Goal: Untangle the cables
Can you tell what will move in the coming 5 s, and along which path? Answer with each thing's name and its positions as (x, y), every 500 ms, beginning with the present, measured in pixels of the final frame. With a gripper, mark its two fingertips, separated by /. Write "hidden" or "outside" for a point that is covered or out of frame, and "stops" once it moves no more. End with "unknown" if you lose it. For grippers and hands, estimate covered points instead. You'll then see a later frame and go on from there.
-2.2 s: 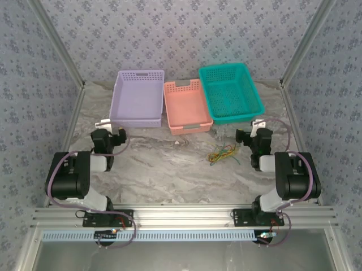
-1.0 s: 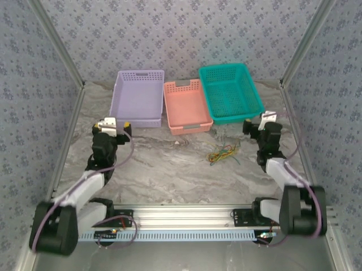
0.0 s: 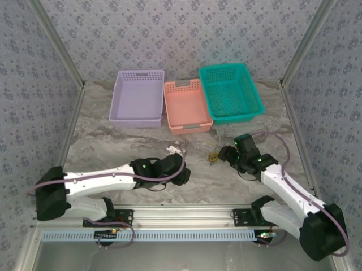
green cable: (223, 155) (220, 155) (213, 154) (209, 159) (207, 163) (206, 167) (197, 161) (186, 159) (176, 158) (173, 159) (166, 159)
red cable: (222, 152) (220, 152) (215, 150) (212, 153) (208, 158) (206, 161) (201, 159) (190, 157) (180, 157) (178, 157) (171, 156)
yellow and green cable bundle: (221, 154) (219, 153) (214, 152) (212, 154) (210, 158) (209, 162) (204, 158) (193, 156) (183, 155) (181, 156) (174, 155)
robot's left gripper: (177, 169)/(187, 173) (184, 168)/(194, 171) (182, 163)/(195, 161) (198, 164)/(206, 161) (202, 161)/(202, 161) (204, 165)/(204, 165) (195, 157)/(195, 157) (185, 154)/(185, 154) (171, 156)/(171, 156) (171, 157)/(171, 157) (158, 156)/(158, 156)
robot's right gripper: (222, 154)/(233, 162) (225, 156)/(227, 157) (218, 150)/(218, 150) (214, 156)/(214, 157) (214, 158)/(218, 161) (206, 153)/(216, 160) (206, 149)/(207, 150) (203, 147)/(204, 148) (206, 152)/(208, 154) (184, 158)/(189, 161) (198, 154)/(198, 154)

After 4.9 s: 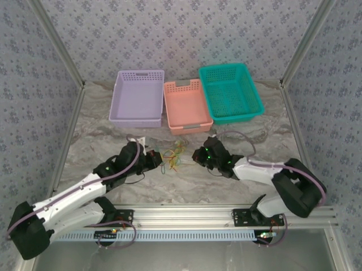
green cable: (166, 159) (164, 159) (164, 159) (173, 161) (182, 163) (189, 164) (194, 165) (194, 166) (195, 166) (194, 168) (190, 168)
red cable: (171, 156) (169, 156) (170, 157) (179, 158) (188, 159) (196, 160) (200, 161) (199, 161) (199, 161) (198, 160) (196, 158)
yellow and green cable bundle: (175, 155) (171, 155) (170, 154) (182, 154) (193, 155) (201, 155) (205, 154) (204, 154) (203, 155) (200, 155) (197, 153)
robot's left gripper: (161, 157)/(161, 157) (159, 158)/(159, 158) (160, 157)/(160, 157) (157, 158)/(157, 158) (159, 162)/(159, 162) (157, 166)/(168, 165) (172, 173)/(179, 174) (170, 164)/(179, 164) (180, 160)/(189, 160) (189, 158)/(189, 158) (188, 158)/(188, 158)
robot's right gripper: (194, 155)/(194, 155) (174, 160)/(185, 161) (171, 162)/(171, 162) (192, 157)/(193, 157) (211, 158)/(211, 158) (217, 160)/(217, 160) (218, 159)/(226, 161) (211, 161)/(225, 162) (205, 155)/(220, 160) (200, 149)/(213, 157) (195, 149)/(202, 154)

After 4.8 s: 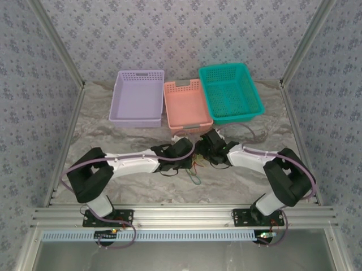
green cable: (192, 169) (186, 167) (163, 154) (163, 156) (166, 157) (173, 154) (191, 141) (199, 131) (195, 126) (190, 122) (180, 116)
red cable: (197, 160) (195, 156) (214, 155) (215, 158) stops
yellow and green cable bundle: (199, 154) (195, 151) (220, 149) (225, 153) stops
robot's left gripper: (188, 160)/(188, 160) (184, 152)/(184, 152) (147, 141)/(147, 141) (155, 144)/(155, 144) (161, 143)/(161, 143) (163, 144)/(163, 144) (184, 163)/(184, 163) (195, 162)/(195, 162) (194, 163)/(194, 163) (190, 161)/(190, 161) (172, 142)/(172, 142)
robot's right gripper: (197, 149)/(209, 156) (200, 149)/(200, 149) (224, 149)/(225, 150) (216, 136)/(229, 142) (182, 136)/(193, 144) (179, 138)/(180, 138) (199, 112)/(199, 112) (215, 101)/(215, 102) (224, 101)/(224, 102) (221, 95)/(222, 96) (233, 84)/(240, 96)

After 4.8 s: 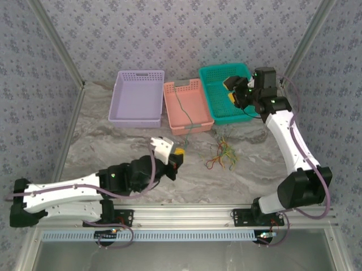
green cable: (187, 119) (170, 112) (153, 106) (174, 101) (188, 100) (189, 104) stops
red cable: (215, 158) (215, 158) (215, 158) (215, 158) (215, 158) (215, 158) (215, 158) (215, 158) (216, 157) (207, 160) (194, 164)
yellow and green cable bundle: (226, 154) (226, 154) (226, 154) (226, 154) (226, 154) (226, 154) (226, 154) (227, 154) (228, 155) (217, 159) (204, 165)
robot's left gripper: (183, 151)/(183, 151) (156, 131)/(156, 131) (151, 125)/(151, 125) (175, 110)/(175, 110) (188, 111)/(188, 111) (183, 116)/(194, 111) (184, 116)/(195, 114) (204, 163)/(218, 165) (205, 161)/(217, 164) (191, 160)/(191, 160) (188, 161)/(188, 161)
robot's right gripper: (225, 84)/(229, 94) (240, 105)/(248, 114) (221, 136)/(232, 141) (225, 138)/(237, 142) (227, 139)/(238, 144) (227, 139)/(239, 144) (223, 151)/(234, 156) (227, 148)/(237, 151) (222, 146)/(231, 148) (221, 148)/(232, 151) (210, 155)/(219, 158)

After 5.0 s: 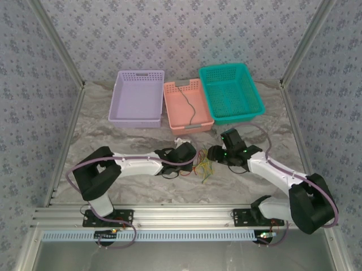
red cable: (194, 164) (195, 163) (198, 160) (209, 151) (221, 142) (233, 138) (235, 147) (214, 147) (204, 152) (201, 153) (202, 140)
yellow and green cable bundle: (204, 165) (204, 166) (202, 165) (192, 162) (181, 159) (173, 156) stops
robot's left gripper: (188, 161)/(188, 161) (189, 161)/(193, 162) (189, 165)/(191, 166) (181, 161)/(181, 161) (169, 161)/(169, 161) (165, 160)/(165, 160) (161, 154)/(173, 154) (187, 138)/(199, 139) (201, 142)/(212, 147) (205, 146)/(206, 147) (206, 132)/(207, 132)
robot's right gripper: (210, 155)/(220, 158) (202, 152)/(207, 153) (204, 149)/(205, 149) (222, 138)/(222, 138) (237, 133)/(237, 133) (259, 127)/(259, 127) (252, 125)/(252, 125) (227, 123)/(228, 123) (215, 126)/(215, 126) (213, 126)/(214, 127) (209, 115)/(221, 120)

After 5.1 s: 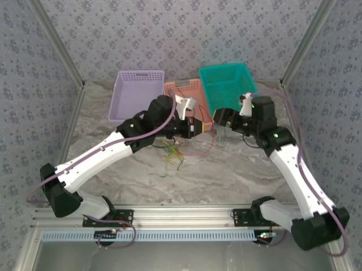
red cable: (203, 137) (200, 132) (194, 128) (181, 123) (174, 121) (175, 125) (174, 127) (173, 128) (172, 130) (172, 131) (167, 131)
robot's left gripper: (204, 127)/(204, 127) (200, 123)/(200, 123) (199, 122)/(199, 122) (156, 91)/(162, 83) (164, 126)/(168, 126) (162, 131)/(180, 133) (172, 143)/(174, 126) (170, 140)/(164, 125) (168, 137)/(164, 127) (169, 135)/(169, 133) (145, 86)/(145, 86)
robot's right gripper: (214, 115)/(227, 119) (202, 132)/(216, 126) (196, 123)/(202, 120) (186, 115)/(186, 114) (185, 116)/(186, 116) (182, 120)/(183, 121) (181, 121)/(182, 122) (182, 125)/(182, 125) (181, 126)/(181, 126) (180, 128)/(181, 128) (178, 136)/(179, 136)

